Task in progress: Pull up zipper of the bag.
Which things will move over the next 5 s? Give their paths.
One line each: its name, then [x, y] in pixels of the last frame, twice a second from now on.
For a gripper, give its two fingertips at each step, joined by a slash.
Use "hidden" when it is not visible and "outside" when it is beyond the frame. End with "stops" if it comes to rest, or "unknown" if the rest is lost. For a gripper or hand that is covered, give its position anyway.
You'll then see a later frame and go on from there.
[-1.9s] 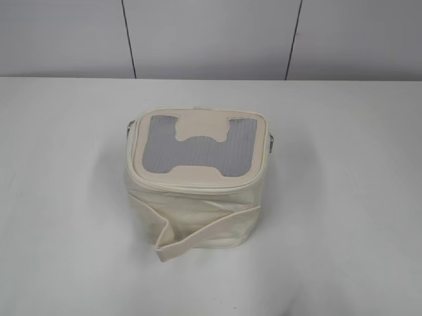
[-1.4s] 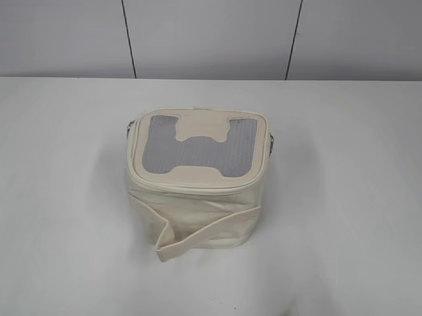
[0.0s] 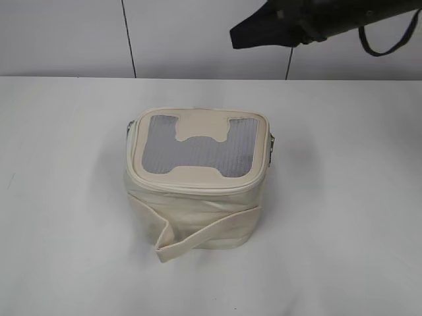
metal ring zipper pull: [129, 131] [129, 131] [129, 131] [129, 131] [129, 131] [129, 131] [129, 131] [125, 134] [122, 137] stops
robot's left gripper: outside outside outside outside outside outside outside outside outside [40, 108]/[56, 125] [107, 132]/[114, 151]
robot's right gripper: [228, 41]/[241, 39] [216, 42]/[229, 39] [220, 42]/[233, 37] [201, 25]/[212, 22] [171, 83]/[178, 76] [158, 114]/[165, 106] [151, 92]/[159, 85] [159, 116]/[166, 110] [164, 117]/[165, 115] stops

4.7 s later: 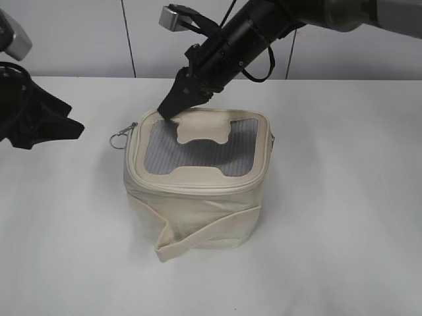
metal ring zipper pull: [122, 137] [121, 136] [119, 136] [117, 135] [122, 168] [152, 196] [193, 206] [190, 213] [184, 210] stops
robot's left gripper: [70, 114]/[81, 132] [116, 133]/[123, 153] [122, 136]/[128, 149] [111, 149]/[111, 149] [102, 181]/[102, 181] [147, 214]/[147, 214] [188, 215]/[188, 219] [103, 138]/[112, 154] [167, 50]/[176, 57] [241, 86]/[248, 96] [235, 111]/[241, 121]
robot's right gripper: [164, 117]/[165, 116] [163, 117]/[165, 115] [162, 116]/[164, 115] [162, 115]/[164, 114] [162, 115]/[163, 114] [162, 115]/[163, 114] [161, 115]/[165, 114] [209, 82]/[222, 82] [277, 120]/[289, 120] [286, 166]/[298, 165] [284, 157]/[296, 156]

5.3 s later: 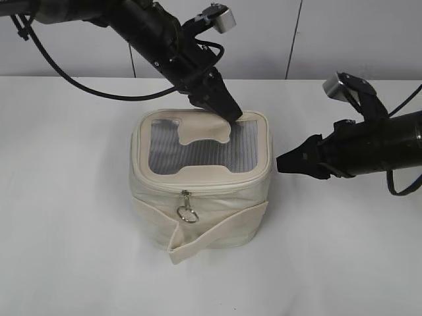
metal ring zipper pull: hidden hidden hidden hidden hidden [282, 170] [270, 199] [206, 207] [194, 210] [199, 212] [200, 211]
robot's left gripper: [236, 118]/[237, 119] [236, 118]/[237, 119] [237, 118]/[237, 119] [236, 118]/[237, 119] [236, 118]/[237, 119] [237, 118]/[237, 119] [236, 118]/[237, 119] [236, 118]/[237, 119] [234, 114]/[239, 117] [213, 45]/[223, 48] outside
robot's right gripper: [278, 165]/[290, 164] [273, 163]/[287, 162] [264, 163]/[280, 158] [260, 164]/[277, 159] [261, 163]/[261, 163] [285, 188]/[285, 188] [285, 214]/[285, 214] [197, 235]/[198, 235] [195, 252]/[213, 238] [356, 222]/[388, 201] outside

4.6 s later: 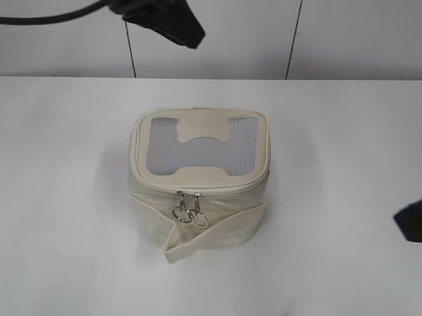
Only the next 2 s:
robot's left gripper: [187, 36]/[198, 40] outside stops
robot's right gripper: [412, 228]/outside outside stops

